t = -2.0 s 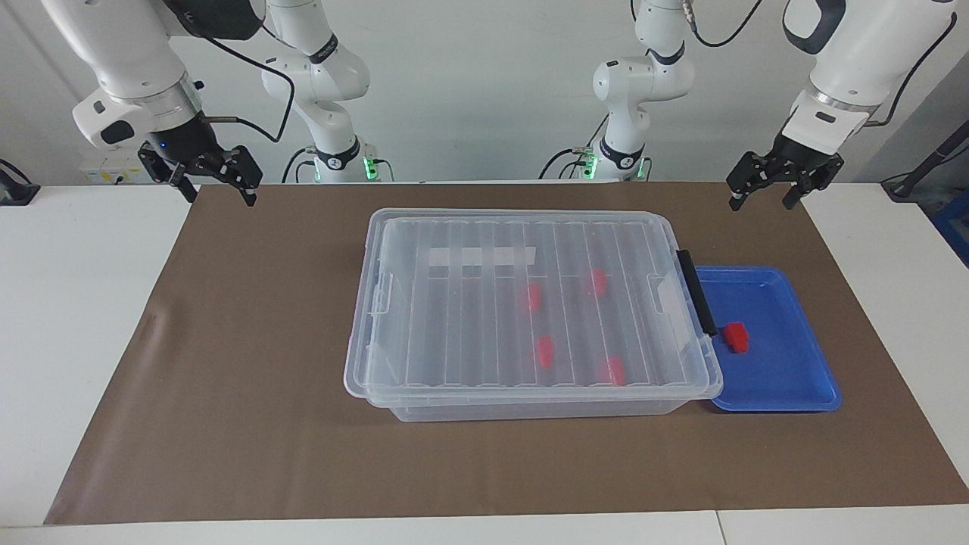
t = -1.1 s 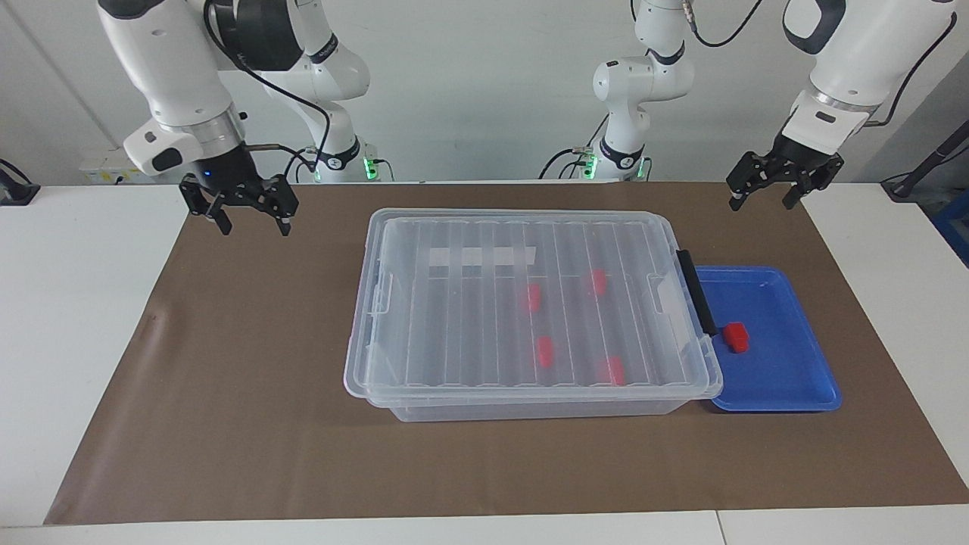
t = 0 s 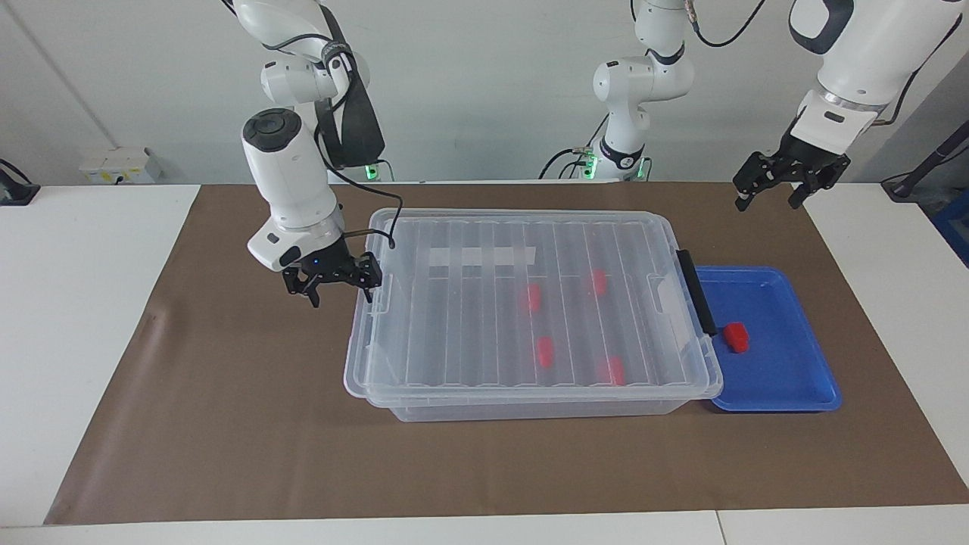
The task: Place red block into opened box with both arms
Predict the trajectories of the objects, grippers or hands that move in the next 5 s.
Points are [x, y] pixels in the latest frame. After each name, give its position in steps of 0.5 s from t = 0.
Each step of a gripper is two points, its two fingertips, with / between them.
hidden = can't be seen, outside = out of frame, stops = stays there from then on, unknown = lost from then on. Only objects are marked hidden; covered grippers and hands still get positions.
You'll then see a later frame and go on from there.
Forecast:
clear plastic lid: [528, 303] [526, 303] [508, 303] [489, 303] [471, 303] [454, 303] [444, 303] [435, 303] [427, 303] [419, 303] [415, 303]
red block: [736, 336] [736, 336] [736, 336] [736, 336] [736, 336] [736, 336] [736, 336] [737, 337] [743, 333] [769, 304] [722, 290]
robot's left gripper: [744, 207]/[793, 204] [749, 214]/[798, 211] [749, 233]/[796, 229] [765, 264]/[810, 260] [753, 302]/[795, 297] [737, 323]/[776, 319] [723, 336]/[761, 332] [723, 339]/[750, 337] [727, 338]/[741, 336] [758, 302]/[774, 301] [719, 281]/[734, 277]
robot's right gripper: [318, 303]/[367, 300] [316, 307]/[365, 304] [296, 310]/[346, 308] [278, 311]/[328, 311] [261, 309]/[311, 311] [244, 308]/[295, 310] [239, 302]/[290, 304] [224, 298]/[276, 300] [218, 298]/[271, 301] [210, 296]/[264, 299] [203, 291]/[258, 295]

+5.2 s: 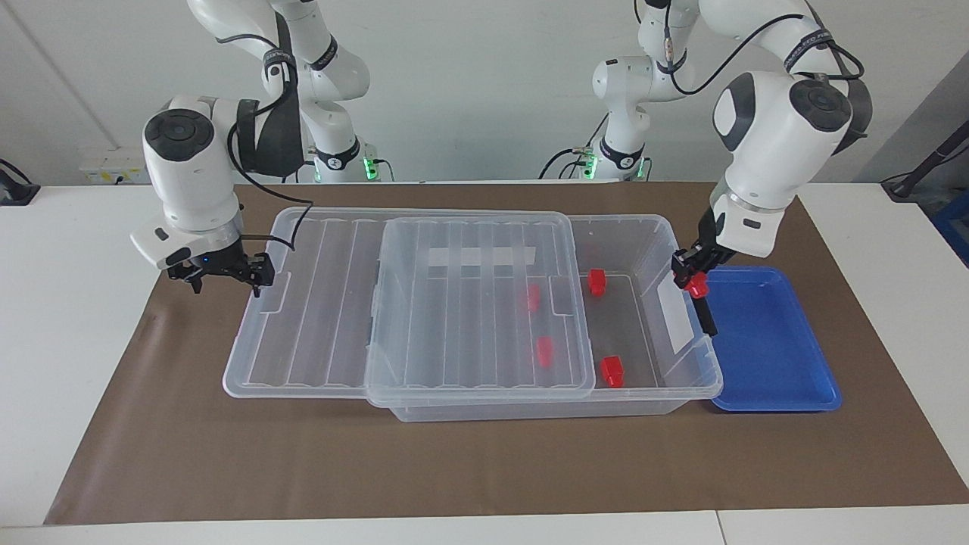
red block: [697, 285] [663, 300] [642, 310] [628, 321] [615, 331] stops
robot's left gripper: [682, 284]/[696, 278] [648, 301]/[661, 295] [629, 311]/[643, 306] [618, 325]/[633, 321] [603, 336]/[617, 332] [599, 337]/[624, 330] [603, 328]/[640, 316] [617, 308]/[653, 292] [628, 288]/[666, 271] [655, 269]/[697, 252] [738, 228]/[787, 216]
robot's right gripper: [200, 289]/[255, 293] [193, 251]/[250, 257] [190, 199]/[247, 204] [195, 197]/[250, 204] [204, 199]/[258, 205] stops

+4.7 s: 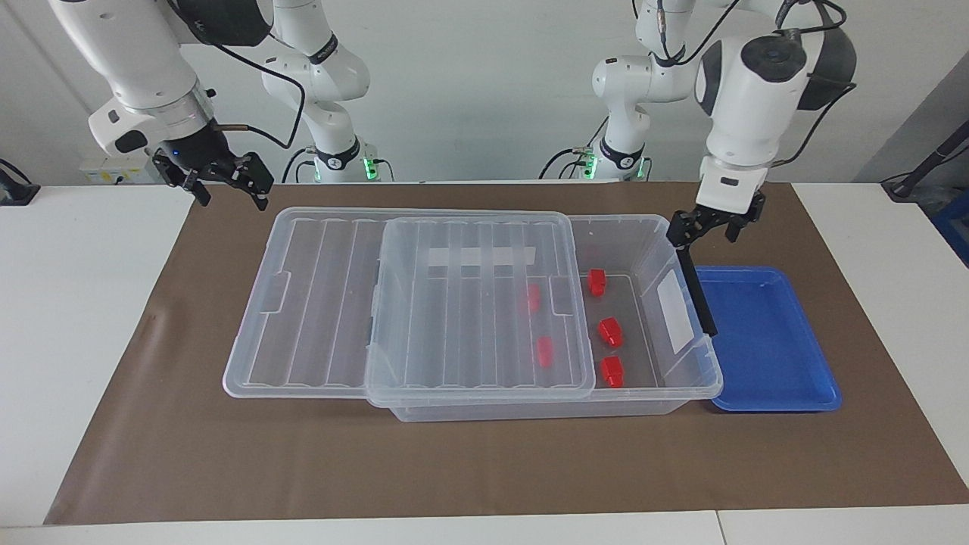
clear plastic lid: [413, 303] [413, 303] [413, 303] [413, 303] [413, 303] [413, 303] [413, 303] [417, 303] [432, 303] [471, 303] [495, 303]
robot's left gripper: [683, 255]/[727, 240] [743, 226]/[792, 216] [757, 221]/[806, 216] [753, 220]/[803, 216] [752, 216]/[803, 212] [756, 213]/[807, 209] [757, 208]/[807, 205] stops
robot's right gripper: [208, 201]/[262, 206] [206, 208]/[260, 212] [204, 208]/[258, 212] [204, 208]/[258, 212] [203, 225]/[230, 226] [213, 278]/[214, 278] [218, 317]/[218, 317] [242, 319]/[243, 319] [259, 319]/[259, 319] [298, 317]/[299, 317] [323, 313]/[324, 313]

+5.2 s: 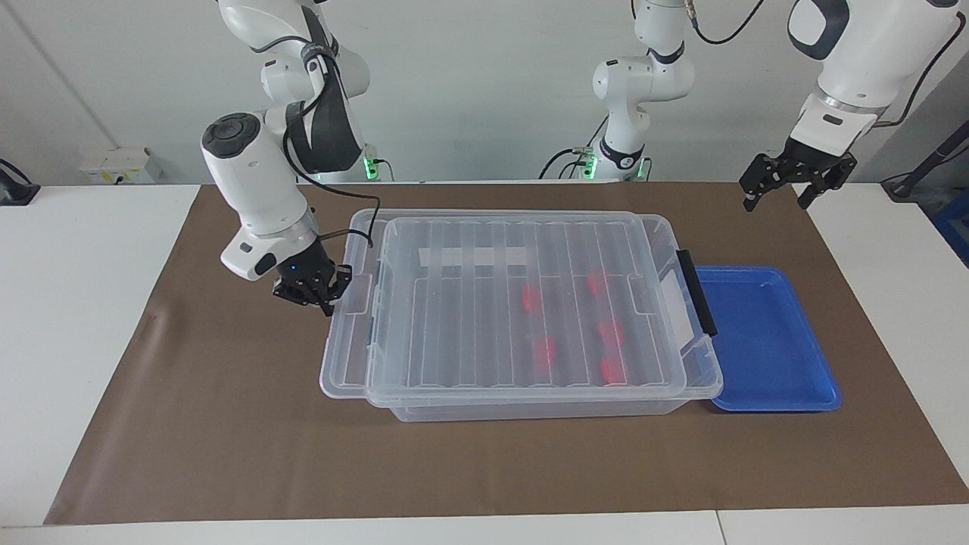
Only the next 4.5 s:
clear plastic lid: [504, 303] [518, 303] [520, 303] stops
robot's right gripper: [330, 312]/[330, 312] [343, 310]/[343, 310] [343, 310]/[344, 309] [350, 308]/[350, 308] [347, 307]/[353, 306] [257, 279]/[304, 274] [210, 220]/[266, 221] [204, 193]/[259, 197] [212, 194]/[267, 197] [212, 195]/[266, 199]

